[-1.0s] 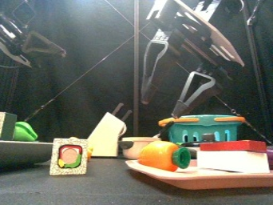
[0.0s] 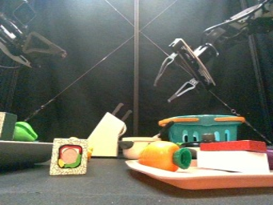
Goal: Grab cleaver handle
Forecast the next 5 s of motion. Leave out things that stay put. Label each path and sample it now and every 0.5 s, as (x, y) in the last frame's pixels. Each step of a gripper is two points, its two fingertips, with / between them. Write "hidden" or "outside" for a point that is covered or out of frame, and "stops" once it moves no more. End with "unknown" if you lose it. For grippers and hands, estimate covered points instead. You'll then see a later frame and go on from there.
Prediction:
toy cleaver with black handle: (157, 138) (157, 138) (157, 138) (157, 138) (157, 138) (157, 138) (157, 138) (157, 138) (154, 137) (154, 131) (154, 126)
left gripper: (65, 54)/(38, 68) (65, 55)/(38, 68) (66, 57)/(38, 69) (66, 58)/(37, 69) (66, 59)/(37, 70) (66, 60)/(37, 71) stops
right gripper: (155, 86)/(168, 101) (154, 85)/(167, 102) (154, 85)/(166, 103) (154, 87)/(165, 105) (156, 98)/(167, 115) (158, 110)/(170, 124) (160, 120)/(170, 131) (163, 125)/(168, 131) (163, 126)/(167, 130) (161, 122)/(165, 125) (160, 119)/(163, 121)

